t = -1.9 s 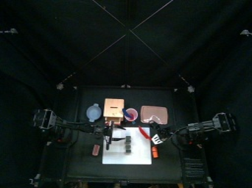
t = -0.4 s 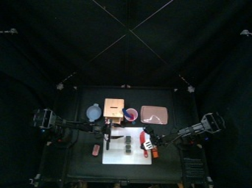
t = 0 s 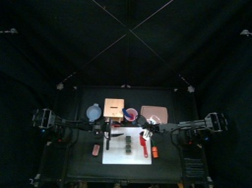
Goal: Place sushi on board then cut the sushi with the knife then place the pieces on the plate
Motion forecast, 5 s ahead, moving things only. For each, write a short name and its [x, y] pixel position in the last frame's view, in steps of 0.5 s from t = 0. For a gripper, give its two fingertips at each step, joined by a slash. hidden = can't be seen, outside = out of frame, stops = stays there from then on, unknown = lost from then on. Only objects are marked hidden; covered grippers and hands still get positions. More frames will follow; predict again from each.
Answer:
dark green sushi piece: [128, 138] [128, 138] [128, 138] [128, 138] [128, 138] [131, 136] [141, 125] [147, 117] [147, 114] stops
robot's left gripper: [123, 124]/[122, 134] [119, 119]/[120, 128] [117, 119]/[118, 128] [116, 119]/[117, 128] [116, 119]/[117, 128] [116, 119]/[117, 128] [116, 119]/[117, 128] [116, 121]/[117, 130] [117, 123]/[117, 132] [118, 122]/[118, 132] [117, 120]/[118, 130]
robot's right gripper: [138, 133]/[140, 126] [131, 133]/[131, 125] [127, 139]/[127, 131] [126, 140]/[127, 132] [126, 139]/[127, 132] [126, 138]/[127, 133] [140, 131]/[143, 127] [145, 112]/[149, 111] [141, 113]/[148, 112] [136, 129]/[141, 123] [127, 140]/[128, 132]

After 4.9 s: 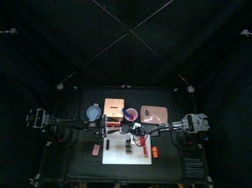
dark green sushi piece: [128, 142] [128, 142] [128, 142] [137, 133] [149, 120] [151, 116] [152, 113] stops
robot's right gripper: [128, 140]/[129, 132] [126, 143]/[127, 135] [126, 144]/[126, 137] [133, 139]/[135, 134] [150, 116]/[154, 115] [148, 112]/[152, 111] [149, 115]/[155, 113] [136, 137]/[139, 131] [126, 146]/[127, 138] [126, 150]/[127, 142] [126, 148]/[127, 143]

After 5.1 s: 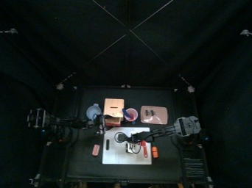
dark green sushi piece: [128, 147] [148, 129] [155, 117] [158, 115] stops
dark green sushi piece: [128, 151] [128, 151] [128, 151] [128, 151] [128, 151] [128, 151] [129, 151] [129, 151] [129, 151] [147, 136] [161, 120]
robot's right gripper: [127, 147]/[128, 142] [148, 130]/[151, 127] [155, 114]/[159, 113] [153, 115]/[158, 114] [152, 118]/[158, 117] [132, 142]/[135, 136] [126, 153]/[128, 145] [126, 157]/[127, 149] [127, 152]/[128, 147] [148, 132]/[152, 129] [161, 117]/[166, 116]

